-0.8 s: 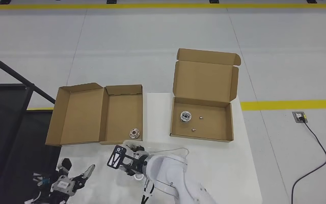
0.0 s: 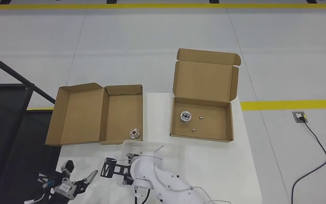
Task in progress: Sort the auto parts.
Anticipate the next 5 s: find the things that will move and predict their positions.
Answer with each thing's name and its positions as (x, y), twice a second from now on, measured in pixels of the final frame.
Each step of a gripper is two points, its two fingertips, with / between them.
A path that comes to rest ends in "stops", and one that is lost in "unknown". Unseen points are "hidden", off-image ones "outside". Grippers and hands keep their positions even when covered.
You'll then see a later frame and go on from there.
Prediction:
robot's right gripper: (124, 185)/(134, 152) (133, 175)/(138, 156) (137, 175)/(142, 159) (139, 176)/(143, 162) (140, 172)/(143, 165) (138, 157)/(138, 157) (131, 131)/(131, 131) (126, 118)/(126, 118) (127, 119)/(127, 119) (131, 122)/(132, 121) (133, 130)/(136, 127)

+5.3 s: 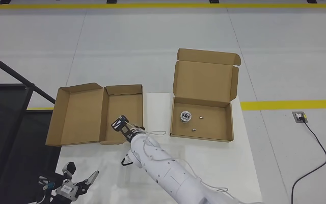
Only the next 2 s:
robot's right gripper: (130, 133)/(139, 125) (127, 124)/(136, 118) (114, 111)/(126, 104) (103, 109)/(119, 98) (124, 129)/(157, 109)

